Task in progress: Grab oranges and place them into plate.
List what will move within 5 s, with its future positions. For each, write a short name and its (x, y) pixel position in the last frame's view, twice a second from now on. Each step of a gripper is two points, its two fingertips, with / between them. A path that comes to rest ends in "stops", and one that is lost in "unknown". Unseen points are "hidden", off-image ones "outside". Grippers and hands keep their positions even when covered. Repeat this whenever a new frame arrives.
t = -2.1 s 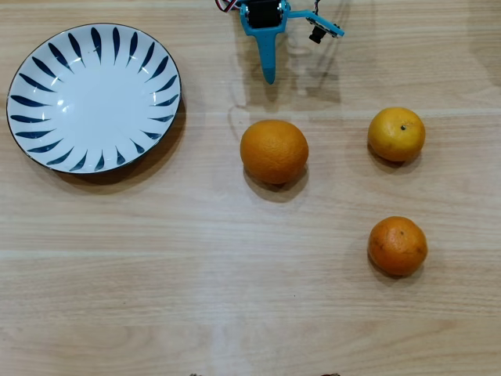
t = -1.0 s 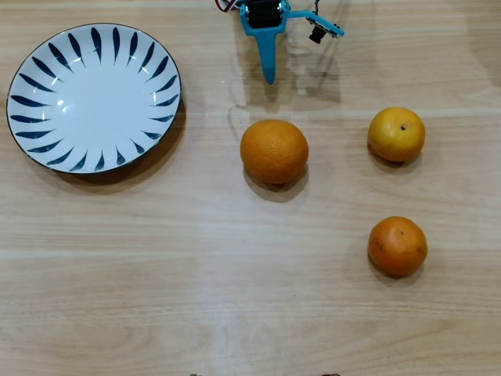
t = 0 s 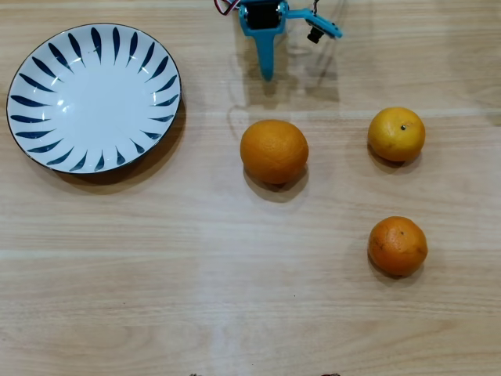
large orange: (274, 152) (274, 152) (274, 152) (274, 152) (274, 152) (274, 152) (273, 153) (272, 154) (260, 150) (191, 114) (94, 57)
gripper: (267, 82)/(267, 83) (281, 75)/(281, 75) (307, 106)/(307, 106) (294, 121)/(287, 126) (305, 101)/(252, 134) (303, 119)/(251, 149) (294, 143)/(244, 172) (294, 151)/(248, 177) (292, 153)/(259, 170) (220, 122)/(176, 141) (120, 68)/(68, 66)

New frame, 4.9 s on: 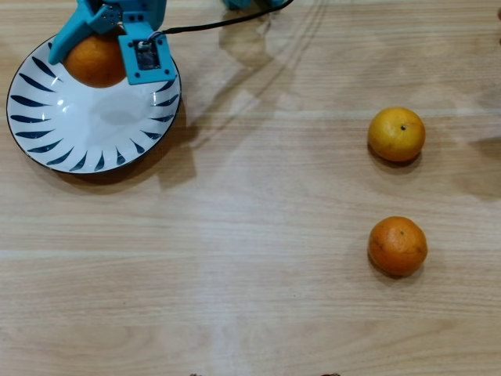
large orange: (97, 55) (82, 65) (60, 68) (49, 69) stops
gripper: (132, 73)/(80, 75) (123, 73)/(72, 68) (122, 66)/(39, 57) (248, 78)/(184, 94) (319, 52)/(315, 62) (383, 72)/(383, 72) (387, 98)/(387, 98) (403, 116)/(399, 117) (421, 103)/(378, 119) (419, 121)/(377, 134) (423, 136)/(382, 150)

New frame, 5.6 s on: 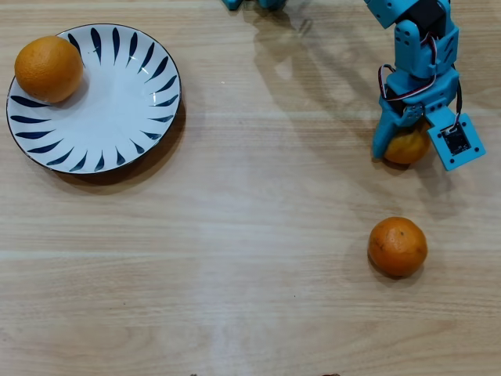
small yellowish orange: (404, 138) (329, 116) (193, 88) (128, 61) (121, 71) (131, 72) stops
gripper: (423, 138)/(392, 148) (371, 125)/(340, 138) (215, 100)/(179, 105) (149, 73)/(115, 71) (147, 76)/(104, 72) (175, 95)/(142, 96) (299, 104)/(299, 104) (392, 186)/(392, 186) (432, 208)/(392, 225) (441, 224)/(390, 245) (427, 234)/(380, 254)

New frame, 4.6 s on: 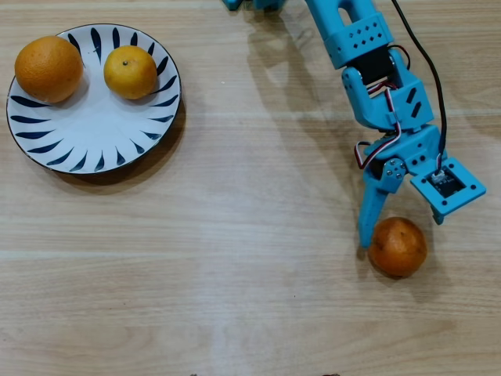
small dark orange: (398, 246) (398, 246) (405, 246) (401, 231) (327, 191) (187, 121) (107, 97) (74, 111) (52, 123) stops
gripper: (437, 229)/(386, 250) (427, 240)/(380, 259) (434, 251)/(393, 268) (435, 252)/(405, 264) (374, 211)/(343, 222) (199, 135)/(165, 134) (123, 100)/(89, 98) (108, 118)/(57, 117) (118, 114)/(72, 115) (239, 95)/(239, 95) (280, 87)/(280, 87)

